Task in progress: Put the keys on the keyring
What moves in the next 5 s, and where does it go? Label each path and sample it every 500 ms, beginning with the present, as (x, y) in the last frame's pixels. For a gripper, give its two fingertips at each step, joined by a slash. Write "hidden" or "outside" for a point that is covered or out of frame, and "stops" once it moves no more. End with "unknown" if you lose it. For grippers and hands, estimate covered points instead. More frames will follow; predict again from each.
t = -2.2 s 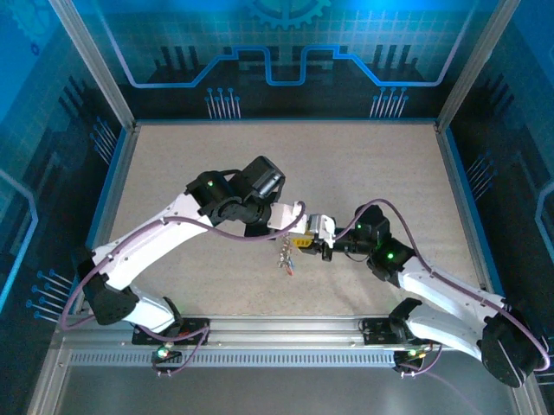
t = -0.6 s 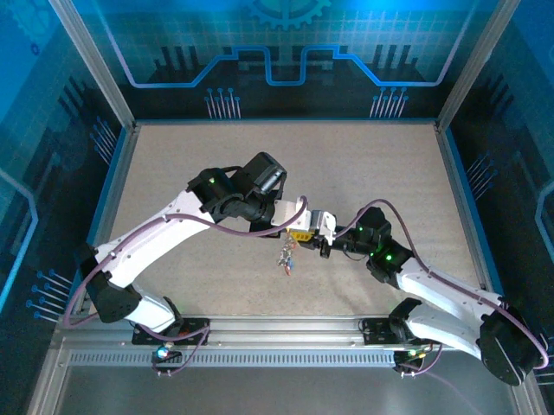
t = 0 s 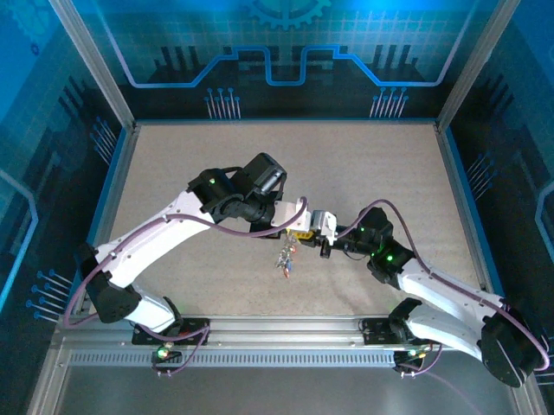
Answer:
robot's left gripper: (289, 227)/(289, 227) (289, 227)/(289, 228) (282, 219)/(282, 231) (290, 221)/(291, 227) (288, 224)/(288, 225) (282, 226)/(282, 226) (281, 227)/(281, 228) (284, 225)/(284, 226) (283, 223)/(282, 230) (279, 212)/(280, 222) (281, 211)/(282, 225)

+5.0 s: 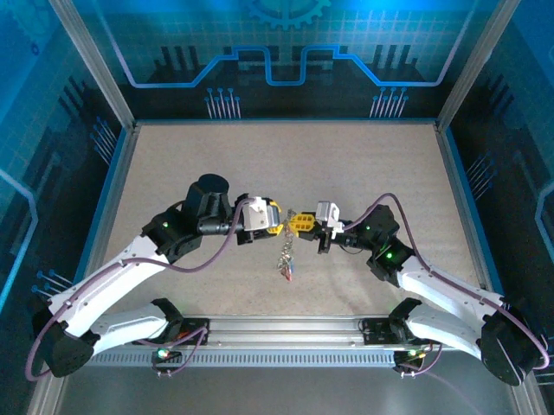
robot's left gripper: (280, 212)/(282, 225) (281, 220)/(281, 227) (282, 223)/(282, 223) (285, 223)/(285, 223) (286, 219)/(287, 229) (271, 206)/(275, 219) (282, 213)/(284, 222) (285, 217)/(286, 222) (284, 220)/(284, 221) (281, 212)/(281, 212) (276, 222)/(276, 222)
robot's right gripper: (290, 222)/(290, 222) (290, 222)/(290, 222) (290, 221)/(290, 221) (290, 217)/(290, 217) (291, 213)/(291, 213) (292, 214)/(292, 214) (291, 216)/(291, 216) (290, 218)/(290, 218) (289, 219)/(289, 218) (295, 207)/(298, 200) (292, 225)/(294, 217)

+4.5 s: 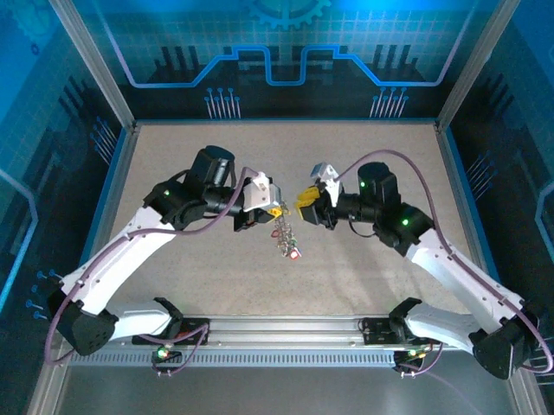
robot's left gripper: (280, 212)/(280, 213) (276, 222)/(276, 222) (280, 223)/(279, 223) (281, 222)/(281, 222) (281, 222)/(281, 222) (281, 223)/(281, 223) (281, 224)/(281, 224) (274, 219)/(275, 230) (276, 213)/(278, 227) (279, 213)/(281, 222) (280, 218)/(280, 218)
robot's right gripper: (296, 206)/(299, 199) (292, 225)/(294, 218) (288, 228)/(289, 221) (284, 227)/(285, 223) (284, 226)/(285, 223) (285, 227)/(285, 223) (285, 226)/(285, 225) (287, 223)/(287, 223) (288, 216)/(288, 216) (284, 216)/(284, 215) (284, 211)/(284, 211)

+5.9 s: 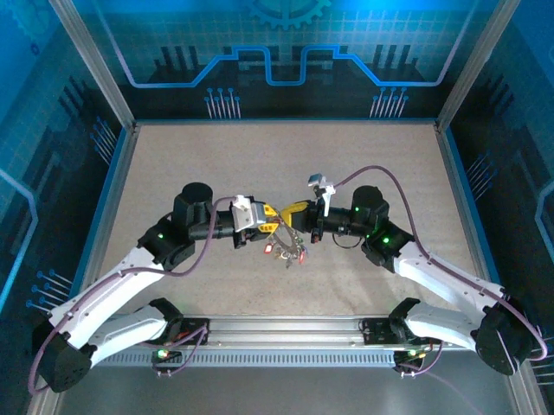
large metal keyring with tagged keys: (287, 235) (286, 234) (285, 234) (285, 233) (277, 236) (276, 238) (274, 258) (272, 272) stops
robot's left gripper: (275, 214)/(278, 225) (277, 212)/(279, 221) (279, 214)/(281, 220) (279, 217)/(279, 218) (277, 221)/(277, 222) (275, 225)/(275, 225) (275, 225)/(275, 225) (276, 210)/(276, 210) (210, 185)/(220, 185) (188, 212)/(197, 203) (189, 210)/(197, 201)
robot's right gripper: (283, 213)/(283, 213) (283, 213)/(283, 213) (283, 213)/(283, 213) (283, 219)/(284, 216) (283, 230)/(284, 223) (283, 232)/(284, 226) (286, 234)/(288, 226) (288, 231)/(293, 221) (266, 228)/(269, 218) (247, 258)/(251, 251) (245, 261)/(250, 256)

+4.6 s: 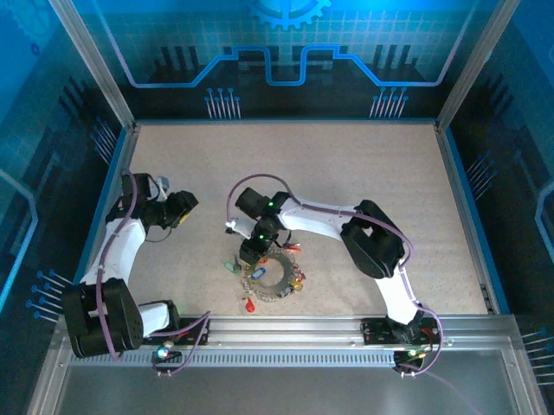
large metal keyring with tagged keys: (270, 273) (271, 273) (272, 273) (271, 273) (269, 264) (262, 244) (271, 249) stops
robot's left gripper: (188, 212)/(197, 203) (189, 210)/(197, 201) (189, 209)/(197, 201) (194, 207)/(201, 199) (219, 199)/(225, 201) (256, 227)/(258, 234) (265, 235)/(266, 242) (262, 232)/(264, 239) (265, 233)/(266, 241) stops
robot's right gripper: (246, 261)/(251, 254) (246, 263)/(250, 257) (247, 263)/(249, 261) (248, 263)/(248, 263) (258, 246)/(258, 246) (268, 230)/(268, 230) (270, 234)/(270, 234) (271, 237)/(271, 237) stops

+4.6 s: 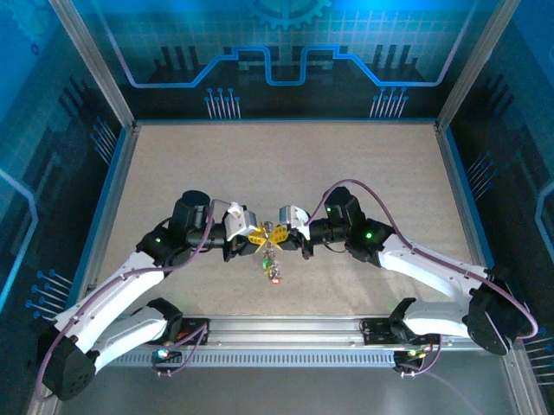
robot's right gripper: (270, 239)/(270, 239) (270, 240)/(270, 240) (270, 239)/(270, 239) (271, 238)/(271, 238) (270, 237)/(270, 237) (271, 238)/(271, 236) (275, 244)/(275, 235) (279, 235)/(279, 226) (277, 241)/(276, 230) (275, 237)/(275, 237) (278, 235)/(278, 235)

